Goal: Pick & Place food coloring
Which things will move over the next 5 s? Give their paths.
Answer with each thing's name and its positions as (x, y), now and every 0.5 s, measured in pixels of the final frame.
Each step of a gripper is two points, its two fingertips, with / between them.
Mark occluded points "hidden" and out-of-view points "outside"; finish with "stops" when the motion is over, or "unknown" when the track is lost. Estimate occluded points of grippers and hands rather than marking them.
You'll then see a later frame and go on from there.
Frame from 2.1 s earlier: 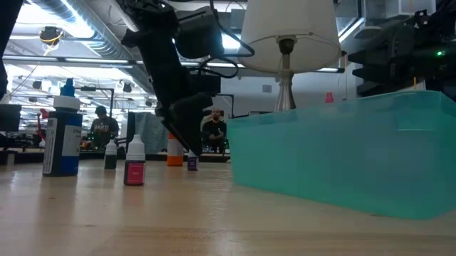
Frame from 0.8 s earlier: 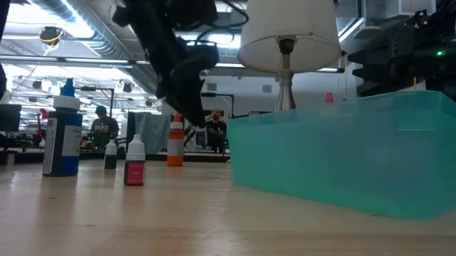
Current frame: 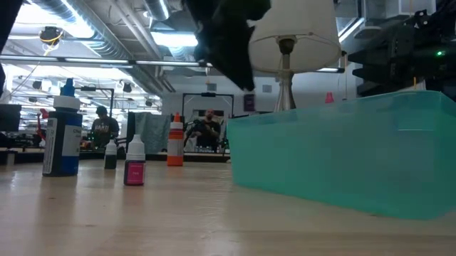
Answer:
robot's left gripper: (250, 90)/(252, 89) (288, 77)/(292, 76) (336, 104)/(342, 103) (366, 145)/(373, 146) (376, 148)/(391, 149) (366, 146)/(388, 148) (309, 112)/(334, 118) (292, 84)/(314, 87) (213, 63)/(231, 68) (207, 48)/(224, 53) (194, 61)/(206, 68)

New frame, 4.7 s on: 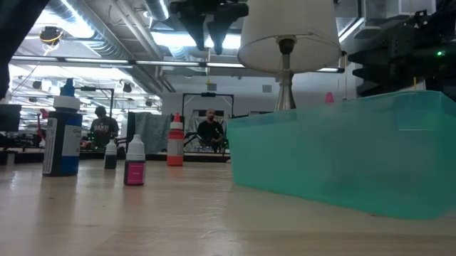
robot's left gripper: (202, 49)/(218, 54) (180, 67)/(192, 74) (162, 65)/(176, 66) (130, 85)/(144, 87) (134, 114)/(148, 116) (129, 140)/(145, 143) (131, 144)/(146, 148) (129, 145)/(144, 149) (127, 149)/(141, 152) (133, 150)/(138, 151) (137, 139)/(140, 139)

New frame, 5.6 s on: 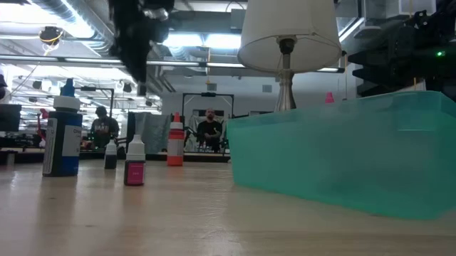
small black food coloring bottle: (141, 85) (174, 60) (240, 53) (266, 68) (286, 83) (291, 109) hidden hidden hidden hidden hidden
robot's left gripper: (142, 82)/(144, 81) (176, 57)/(177, 56) (239, 51)/(242, 49) (263, 65)/(267, 62) (284, 65)/(288, 63) (286, 116)/(290, 115) (315, 136)/(321, 135) (315, 157)/(323, 156) (301, 146)/(314, 144) (285, 96)/(304, 87) (266, 79)/(286, 65)

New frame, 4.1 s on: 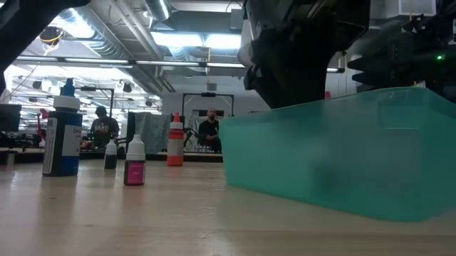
small dark green food coloring bottle: (110, 155) (110, 155) (110, 155) (110, 155) (110, 155) (110, 155) (110, 155) (110, 155) (114, 150) (126, 135) (144, 83)
robot's left gripper: (298, 139)/(311, 137) (283, 85)/(304, 73) (262, 74)/(281, 59) (209, 75)/(226, 68) (152, 96)/(169, 92) (111, 126)/(127, 130) (105, 147)/(123, 151) (105, 152)/(120, 155) (111, 153)/(114, 154) (127, 133)/(130, 133) (145, 83)/(146, 80)

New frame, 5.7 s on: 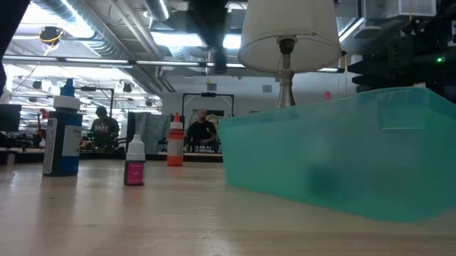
robot's left gripper: (219, 56)/(221, 53) (264, 55)/(266, 51) (279, 95)/(282, 93) (276, 149)/(277, 151) (279, 157)/(281, 159) (267, 153)/(268, 156) (252, 88)/(256, 85) (245, 79)/(251, 78) (240, 68)/(242, 70) (167, 104)/(169, 104) (158, 115)/(166, 113)

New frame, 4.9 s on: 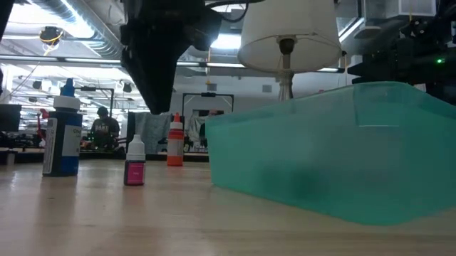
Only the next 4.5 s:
small pink food coloring bottle: (135, 161) (135, 161) (135, 161) (135, 161) (155, 116) (175, 71) (210, 47) (246, 64) (250, 114) hidden
robot's left gripper: (159, 115)/(165, 114) (147, 142)/(157, 142) (135, 157)/(145, 159) (135, 157)/(140, 159) (141, 127)/(144, 127) (175, 71)/(177, 69) (209, 41)/(211, 37) (243, 69)/(245, 66) (248, 129)/(250, 130) (253, 154)/(255, 156)

